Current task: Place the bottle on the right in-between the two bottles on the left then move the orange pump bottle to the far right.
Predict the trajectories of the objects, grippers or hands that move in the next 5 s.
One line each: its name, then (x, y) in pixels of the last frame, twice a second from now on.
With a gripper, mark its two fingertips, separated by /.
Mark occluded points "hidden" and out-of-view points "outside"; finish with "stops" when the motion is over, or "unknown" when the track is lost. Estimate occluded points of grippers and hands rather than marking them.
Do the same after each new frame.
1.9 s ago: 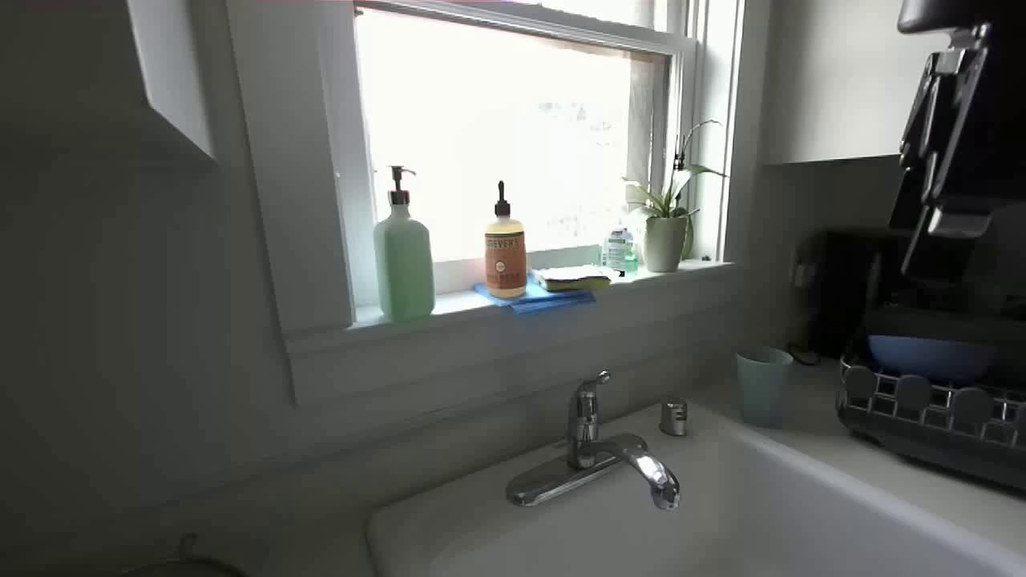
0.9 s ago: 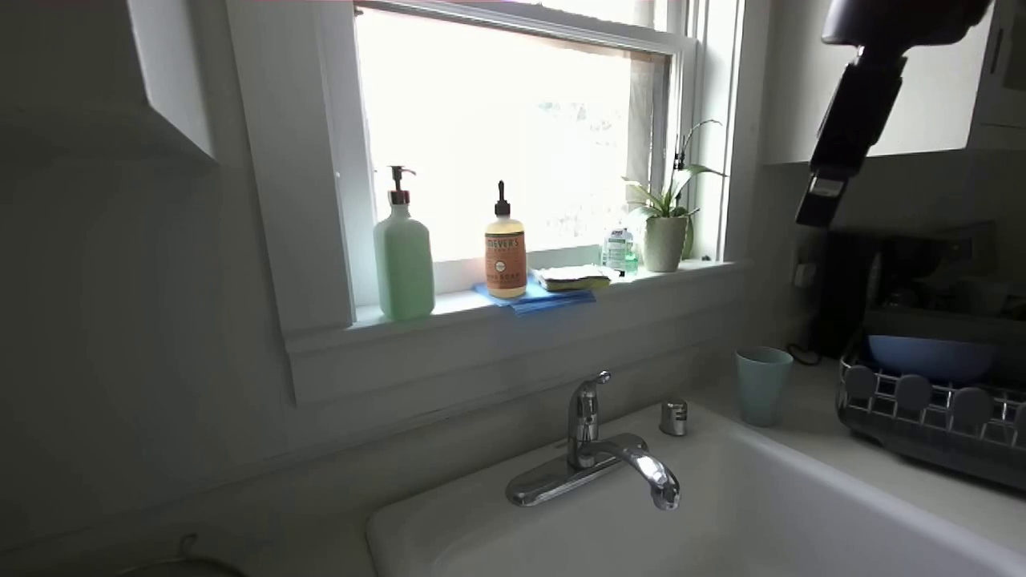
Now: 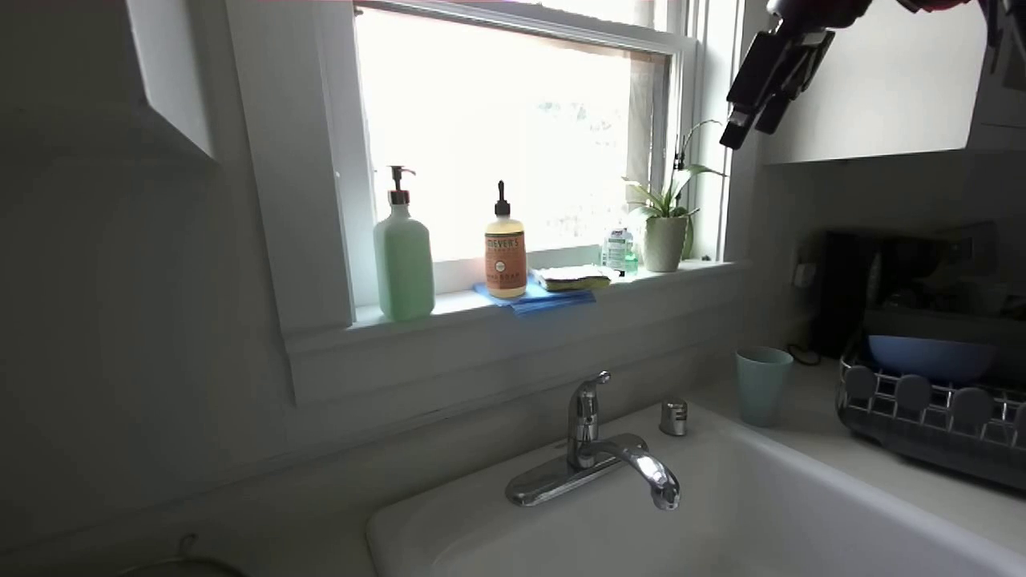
gripper: (762, 132)/(729, 146) (763, 135)/(727, 149) (748, 159)/(708, 170) (703, 175)/(663, 185) (668, 183)/(629, 191) (654, 195)/(615, 201) (645, 205)/(610, 210) (643, 203)/(607, 208) (638, 210)/(608, 214) (629, 217)/(616, 219) (628, 216)/(615, 218)

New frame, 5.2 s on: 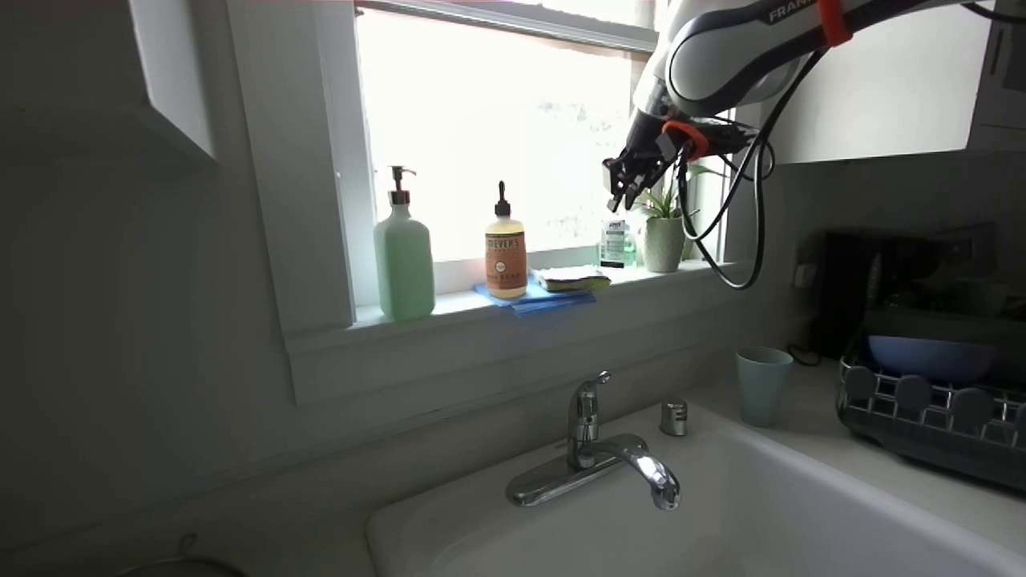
clear hand sanitizer bottle: (617, 239) (629, 216) (644, 229) (593, 270) (572, 284) (542, 278) (511, 272) (488, 267) (466, 262) (461, 264) (458, 268)
gripper: (626, 208)/(613, 211) (636, 180)/(623, 183) (645, 190)/(631, 193) (594, 226)/(579, 227) (576, 237)/(561, 238) (562, 238)/(547, 240) (520, 226)/(504, 226) (486, 229)/(471, 229) (476, 218)/(461, 219) (466, 225)/(450, 226) (461, 226)/(446, 228)

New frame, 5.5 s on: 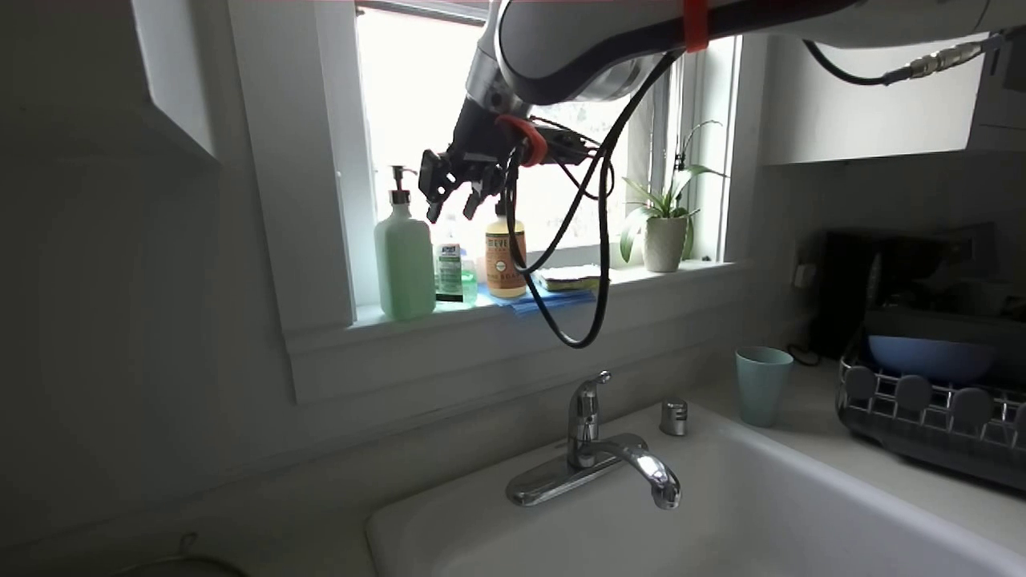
clear hand sanitizer bottle: (455, 271) (455, 271) (455, 271) (295, 276) (172, 280) (297, 276) (422, 272) (455, 271) stops
orange pump bottle: (505, 252) (505, 252) (505, 252) (350, 256) (231, 259) (352, 256) (473, 253) (502, 250) (499, 249) (512, 213) (540, 182)
gripper: (467, 217)/(433, 220) (483, 207)/(432, 209) (490, 212)/(438, 215) (509, 174)/(456, 173) (545, 143)/(493, 140) (538, 172)/(488, 171) (520, 188)/(478, 188) (505, 197)/(489, 197) (502, 196)/(495, 196) (507, 166)/(499, 166) (544, 126)/(537, 126)

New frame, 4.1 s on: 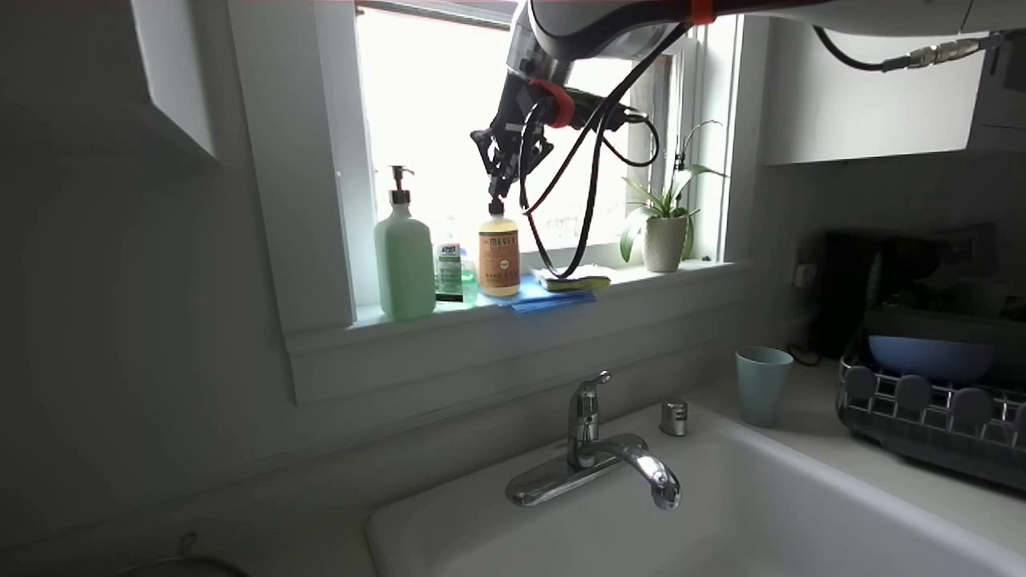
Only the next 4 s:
orange pump bottle: (499, 248) (514, 208) (547, 179) (586, 172) (607, 182) (609, 201) (610, 222) (611, 231) (611, 235)
gripper: (502, 196)/(495, 196) (509, 159)/(502, 158) (551, 124)/(544, 124) (594, 120)/(587, 120) (611, 133)/(605, 133) (612, 156)/(605, 156) (614, 175)/(608, 175) (611, 193)/(605, 193) (622, 173)/(598, 173)

